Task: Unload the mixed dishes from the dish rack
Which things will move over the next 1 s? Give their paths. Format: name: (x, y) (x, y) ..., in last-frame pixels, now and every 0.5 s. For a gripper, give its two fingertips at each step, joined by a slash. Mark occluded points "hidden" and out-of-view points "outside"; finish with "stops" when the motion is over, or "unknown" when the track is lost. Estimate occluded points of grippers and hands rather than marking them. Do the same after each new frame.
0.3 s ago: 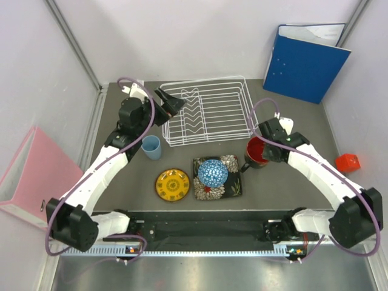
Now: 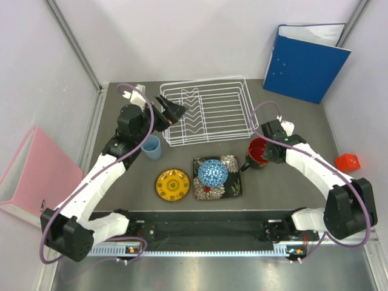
robot's left gripper: (174, 116)/(187, 107) (177, 122)/(191, 114) (179, 124)/(194, 117)
robot's right gripper: (270, 158)/(273, 159) (268, 160)/(271, 162) (270, 144)/(279, 147)

